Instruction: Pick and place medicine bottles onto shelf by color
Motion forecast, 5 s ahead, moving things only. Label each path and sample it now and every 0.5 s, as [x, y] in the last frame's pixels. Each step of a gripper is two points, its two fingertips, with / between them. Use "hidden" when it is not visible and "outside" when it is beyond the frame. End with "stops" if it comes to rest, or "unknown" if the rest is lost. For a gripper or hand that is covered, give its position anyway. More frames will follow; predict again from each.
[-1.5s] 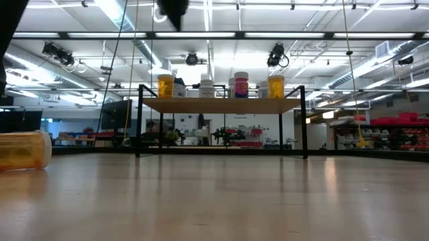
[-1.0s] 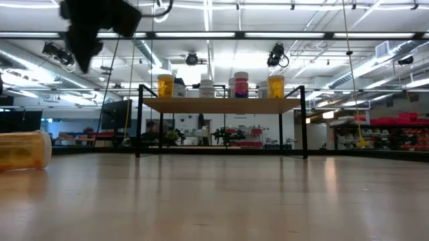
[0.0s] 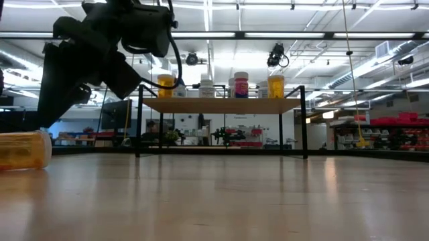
amber pill bottle with white cap: [21, 151] [21, 151] [21, 151] [21, 151] [21, 150] [19, 151] [16, 151] [9, 151] [1, 152] [4, 142] [78, 108]
robot's left gripper: [40, 125]/[39, 113] [36, 136]/[35, 127] [31, 145]/[28, 138] [36, 147]/[33, 139] [41, 148]/[39, 142] [32, 147]/[29, 144] [26, 145]/[23, 142] [21, 146]/[19, 145] outside outside [68, 122]/[76, 112]

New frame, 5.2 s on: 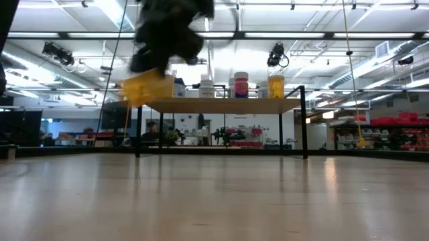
amber pill bottle with white cap: [146, 87] [196, 67] [204, 71] [202, 80] [206, 86] stops
robot's left gripper: [142, 97]/[151, 83] [208, 49]/[215, 45] [207, 70]/[216, 69] [203, 71]/[212, 71] [204, 79]/[213, 80] [200, 80]/[210, 81] [200, 81]/[211, 81] [198, 77]/[209, 77] [200, 74]/[211, 73] [203, 41]/[215, 31] outside

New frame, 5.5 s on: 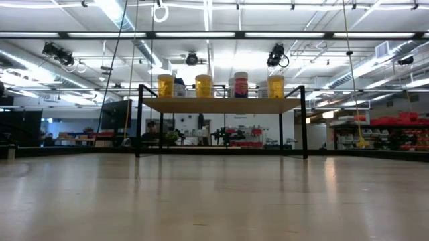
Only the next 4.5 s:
robot's left gripper: outside outside [119, 13]/[119, 13] [123, 41]/[123, 41] [124, 49]/[123, 48] [124, 49]/[123, 48] [124, 49]/[123, 48] [124, 49]/[123, 48] [120, 44]/[118, 43] [120, 44]/[118, 43]
robot's right gripper: outside [295, 11]/[295, 11] [309, 52]/[309, 52] [316, 90]/[316, 90] [319, 72]/[318, 72] [318, 46]/[317, 47] outside outside stops

